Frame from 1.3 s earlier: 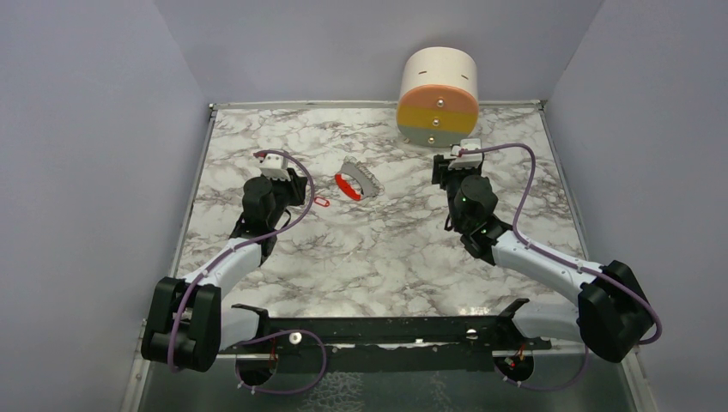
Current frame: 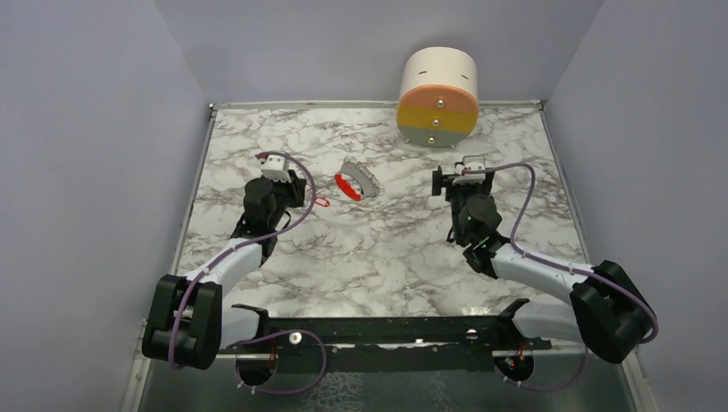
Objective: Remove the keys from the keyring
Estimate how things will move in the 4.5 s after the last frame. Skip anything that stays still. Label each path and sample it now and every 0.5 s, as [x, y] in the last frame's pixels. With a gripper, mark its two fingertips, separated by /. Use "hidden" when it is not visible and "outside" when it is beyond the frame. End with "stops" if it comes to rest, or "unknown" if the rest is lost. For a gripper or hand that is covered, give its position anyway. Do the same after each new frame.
robot's right gripper: [442, 165]/[475, 163] [476, 165]/[511, 168] [467, 176]/[501, 175] [467, 190]/[501, 188] [457, 198]/[489, 194] stops

